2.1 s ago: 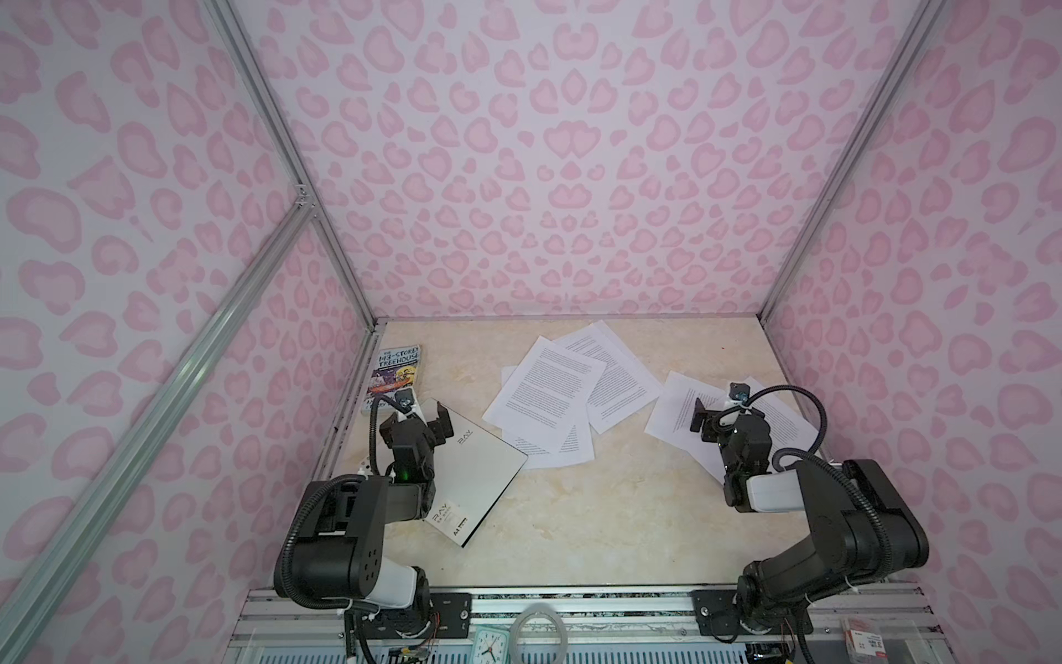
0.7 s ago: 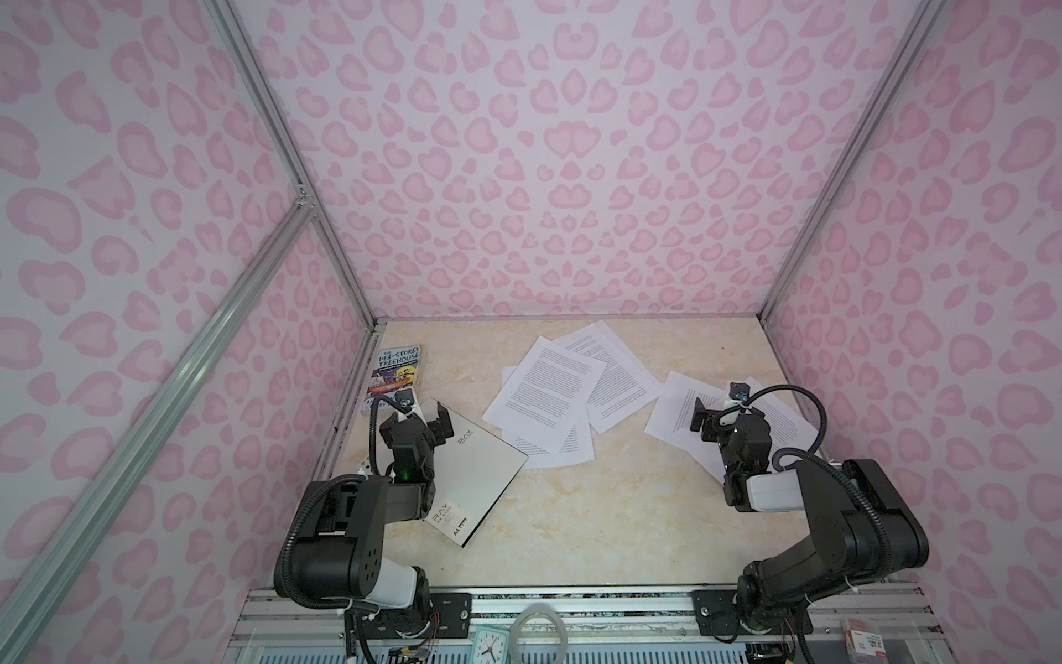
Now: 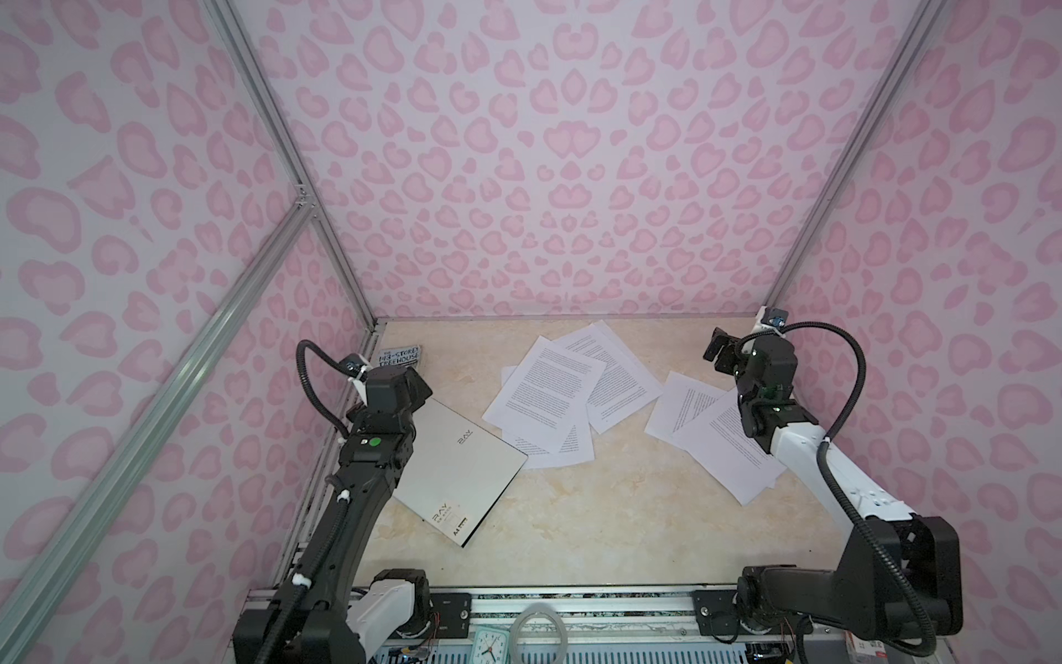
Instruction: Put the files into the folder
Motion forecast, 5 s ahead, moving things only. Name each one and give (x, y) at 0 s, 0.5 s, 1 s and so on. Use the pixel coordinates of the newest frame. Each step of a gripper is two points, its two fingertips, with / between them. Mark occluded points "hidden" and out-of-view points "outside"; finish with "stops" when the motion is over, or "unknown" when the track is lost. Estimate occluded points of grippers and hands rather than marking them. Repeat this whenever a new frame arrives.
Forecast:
white folder with black interior: (455, 470) (455, 470) (455, 470) (455, 470) (455, 471) (491, 466) (504, 462) (518, 458) (531, 453) stops
printed paper sheet: (544, 393) (544, 393) (544, 393) (543, 393) (541, 393) (564, 387) (575, 387) (586, 388) (597, 388) stops
printed paper sheet: (548, 417) (548, 417) (548, 417) (547, 417) (544, 417) (564, 412) (576, 413) (587, 414) (599, 415) stops
robot's left gripper: (367, 403)/(405, 374) (360, 492)/(390, 450) (369, 503)/(397, 463) (374, 492)/(402, 456) (387, 489)/(416, 457) (430, 470)/(461, 445) (482, 412)/(510, 391) (474, 404)/(501, 378) (482, 481)/(503, 448) (498, 530)/(519, 493) (499, 519)/(512, 483)
robot's right gripper: (718, 330)/(761, 343) (648, 328)/(680, 341) (536, 396)/(564, 389) (501, 448)/(525, 434) (493, 463)/(514, 450) (524, 452)/(545, 447) (558, 432)/(581, 434) (565, 419)/(590, 425) (603, 420)/(629, 431) (616, 414)/(643, 425) (610, 428)/(637, 438)

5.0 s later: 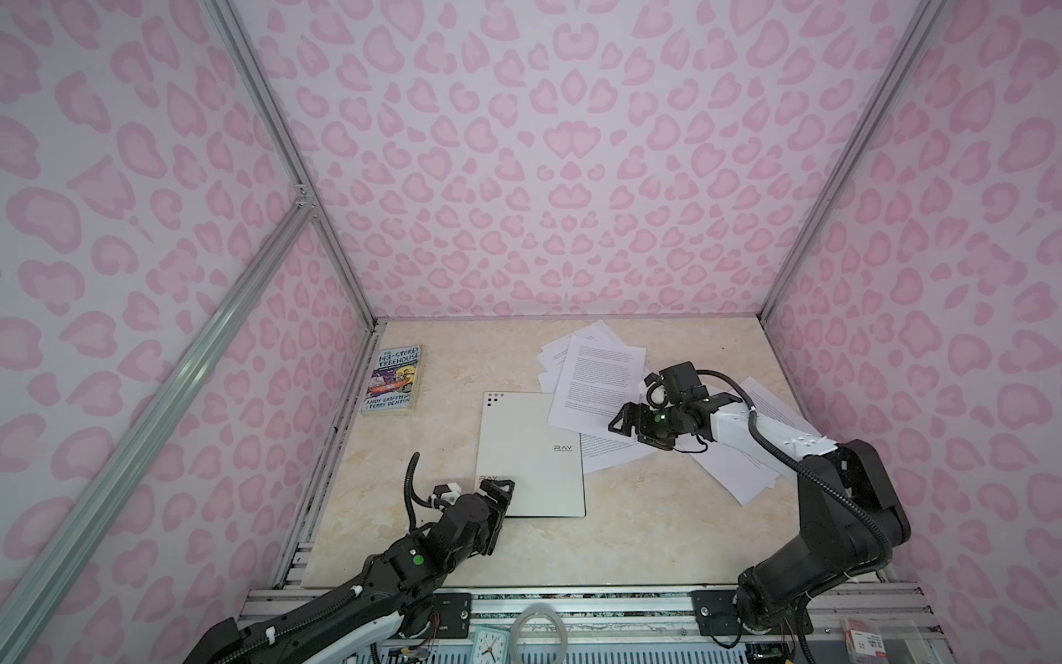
white folder with black interior: (531, 453) (533, 448) (534, 443) (538, 436) (539, 433) (534, 432) (531, 430) (528, 430) (522, 429) stops
robot's left gripper: (499, 519)/(511, 483) (511, 508)/(523, 474) (516, 503)/(529, 470) (520, 491)/(533, 460) (522, 487)/(535, 456) (522, 486)/(535, 455) (522, 484)/(536, 453) (529, 448)/(558, 423) (460, 451)/(494, 424) (456, 450)/(489, 427) (464, 455)/(497, 433)
robot's right gripper: (610, 428)/(637, 438) (603, 436)/(629, 445) (592, 445)/(618, 453) (580, 455)/(604, 462) (569, 459)/(590, 464) (565, 457)/(583, 464) (564, 451)/(578, 458) (562, 444)/(574, 451) (558, 440)/(570, 448) (552, 435)/(564, 444) (545, 427)/(556, 436)

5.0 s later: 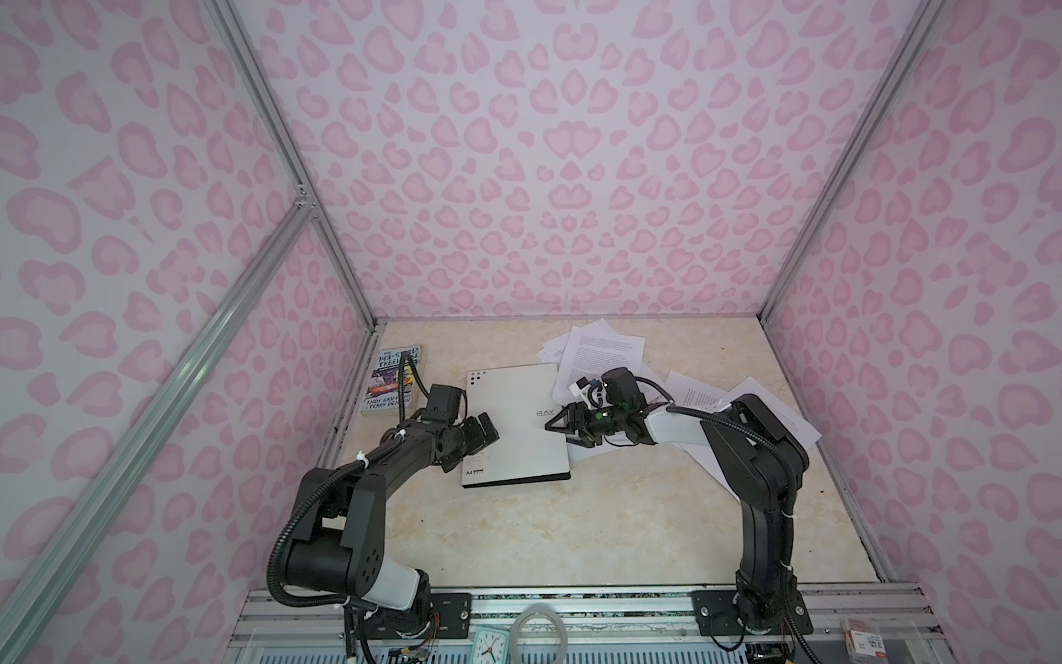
white folder with black interior: (516, 423) (534, 423) (566, 431) (594, 443) (604, 448) (601, 452) (570, 458) (561, 466) stops
printed paper sheet: (597, 369) (604, 369) (616, 370) (627, 372) stops
printed paper sheet: (597, 402) (609, 400) (628, 403) (646, 407) (655, 408) stops
robot's left gripper: (464, 455)/(497, 433) (476, 444)/(508, 425) (469, 421)/(502, 402) (469, 405)/(501, 384) (471, 393)/(504, 373) (455, 361)/(489, 339) (419, 357)/(457, 331) (500, 405)/(532, 386) (532, 454)/(560, 434) (524, 467)/(549, 446) (524, 466)/(550, 444)
robot's right gripper: (545, 427)/(556, 436) (548, 422)/(549, 423) (594, 424)/(595, 424) (614, 442)/(615, 442) (590, 443)/(610, 444) (523, 431)/(553, 420) (466, 435)/(494, 417) (569, 425)/(602, 426) (576, 460)/(591, 462) (569, 471)/(578, 472) (568, 474)/(572, 475)

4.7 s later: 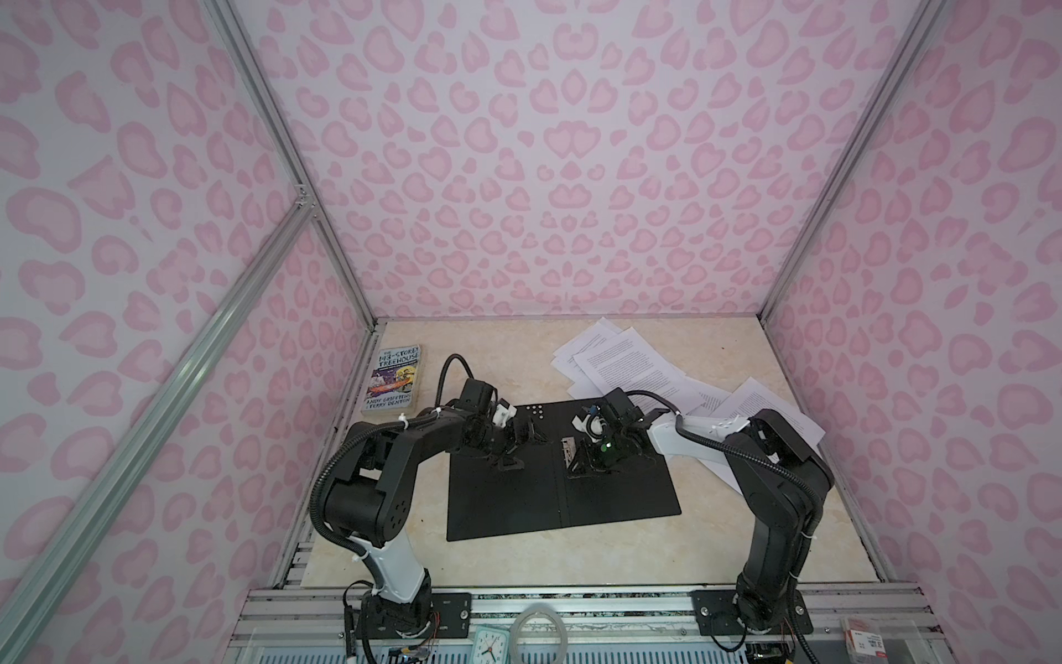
white folder with black interior: (561, 466) (561, 466) (561, 466) (560, 465) (559, 463) (559, 463) (559, 463) (559, 463) (558, 463) (534, 458) (512, 457)
printed paper sheet: (632, 372) (632, 372) (632, 372) (630, 371) (628, 370) (626, 369) (626, 369) (626, 369) (625, 368) (612, 365) (602, 361)
robot's left gripper: (524, 466)/(550, 444) (524, 466)/(550, 444) (523, 465)/(549, 444) (522, 466)/(548, 445) (521, 466)/(548, 445) (520, 465)/(548, 444) (516, 457)/(546, 438) (526, 423)/(556, 406) (525, 416)/(554, 398) (507, 392)/(537, 372) (498, 398)/(530, 378)
robot's right gripper: (568, 472)/(574, 473) (568, 475)/(570, 475) (572, 480)/(572, 480) (576, 475)/(576, 475) (572, 460)/(572, 460) (566, 441)/(574, 442) (572, 445)/(587, 445) (562, 437)/(572, 437) (564, 444)/(568, 443) (539, 430)/(542, 430) (513, 434)/(516, 435)

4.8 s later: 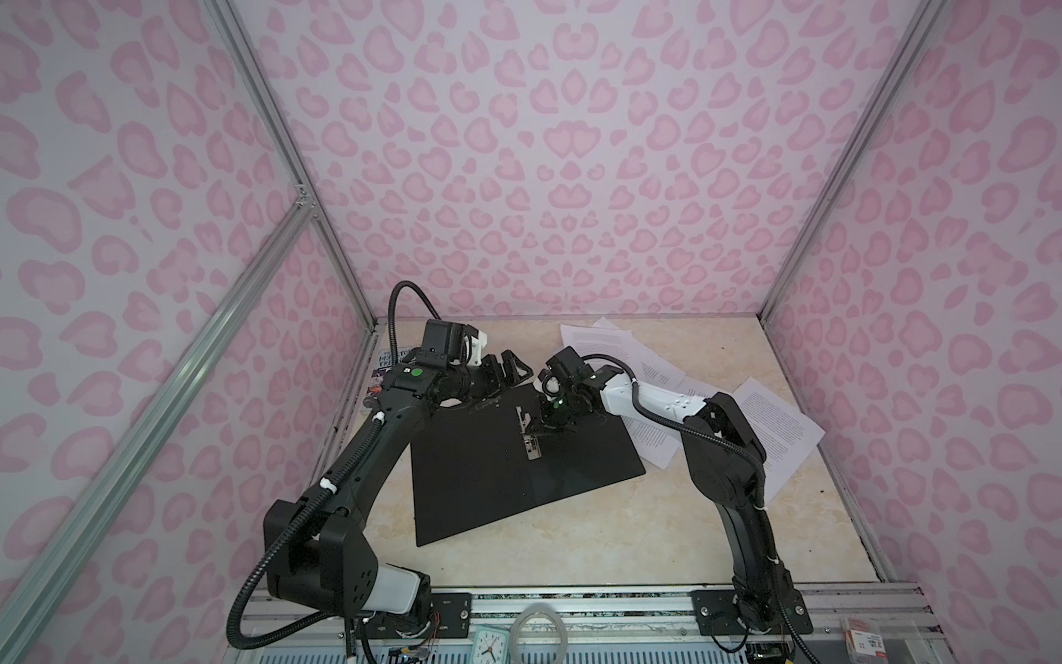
white folder with black interior: (521, 455) (503, 460) (488, 465) stops
printed paper sheet: (649, 415) (645, 417) (642, 418) (642, 418) (642, 418) (642, 425) (642, 432) (641, 433) (638, 437) stops
robot's left gripper: (501, 393)/(532, 373) (496, 400)/(528, 380) (496, 404)/(527, 382) (532, 426)/(565, 405) (553, 442)/(587, 418) (562, 437)/(595, 414) (557, 429)/(589, 406) (548, 433)/(579, 411) (545, 435)/(576, 414) (556, 409)/(587, 389) (572, 391)/(599, 372)
robot's right gripper: (526, 432)/(528, 433) (498, 435)/(505, 438) (508, 412)/(524, 418) (617, 376)/(637, 389) (610, 355)/(628, 367) (620, 399)/(638, 411) (630, 360)/(649, 371) (626, 366)/(645, 374) (616, 379)/(632, 388) (616, 377)/(634, 384) (610, 393)/(629, 400)

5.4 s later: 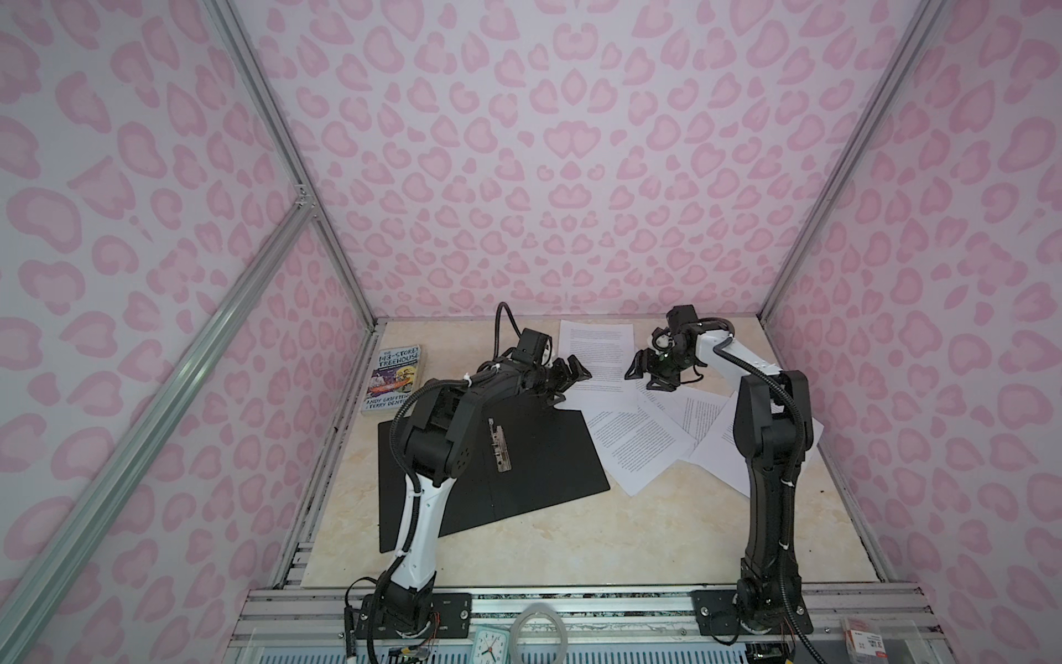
printed paper sheet: (596, 365) (597, 365) (596, 364) (595, 364) (594, 364) (596, 365) (604, 367) (604, 367) (561, 383) (544, 430) (549, 432)
robot's left gripper: (567, 398)/(592, 377) (567, 400)/(590, 380) (565, 401)/(588, 382) (563, 402)/(586, 383) (563, 403)/(586, 384) (556, 398)/(580, 377) (551, 345)/(580, 332) (483, 355)/(525, 358) (436, 404)/(477, 389) (437, 402)/(479, 386) (482, 401)/(519, 384)
robot's right gripper: (625, 377)/(645, 387) (616, 362)/(634, 373) (608, 352)/(624, 363) (610, 360)/(620, 368) (613, 374)/(617, 377) (620, 373)/(621, 373) (626, 374)/(626, 374) (621, 367)/(621, 368) (548, 373)/(549, 373) (574, 430)/(575, 431) (574, 431)/(575, 431)

